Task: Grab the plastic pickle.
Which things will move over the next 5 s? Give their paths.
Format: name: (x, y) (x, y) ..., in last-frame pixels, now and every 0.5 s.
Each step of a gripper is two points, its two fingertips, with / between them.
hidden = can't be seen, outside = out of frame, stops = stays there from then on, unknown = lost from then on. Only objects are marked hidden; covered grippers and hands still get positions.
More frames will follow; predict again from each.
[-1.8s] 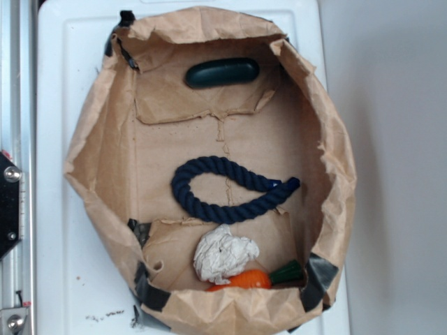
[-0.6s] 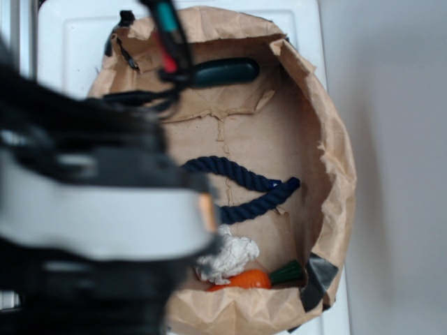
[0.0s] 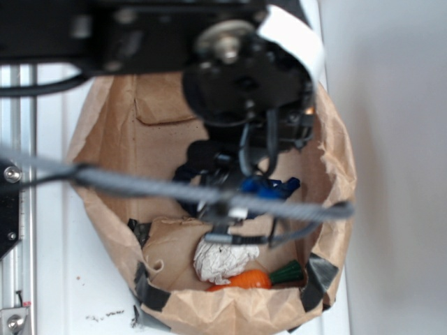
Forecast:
robot gripper: (222, 204)/(236, 126) (235, 194)/(249, 117) (237, 192)/(251, 115) (238, 189)/(252, 113) (234, 166)/(243, 91) (231, 142)/(235, 70) (236, 147)/(241, 72) (249, 153)/(254, 76) (230, 147)/(225, 74) (203, 140)/(185, 70) (210, 131)/(193, 64)

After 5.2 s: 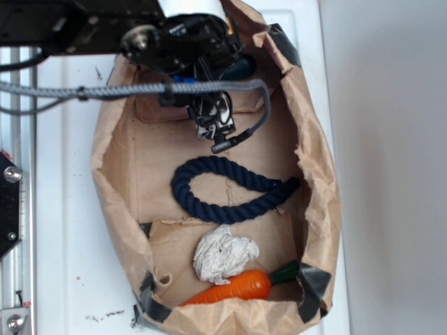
robot gripper: (217, 127)/(201, 61) (214, 128)/(200, 62) (201, 141)/(185, 74) (188, 150)/(173, 82) (182, 154)/(167, 86) (191, 151)/(177, 83) (204, 145)/(190, 76) (232, 135)/(218, 68) (230, 132)/(216, 69) (218, 131)/(205, 72) (205, 130)/(194, 75)

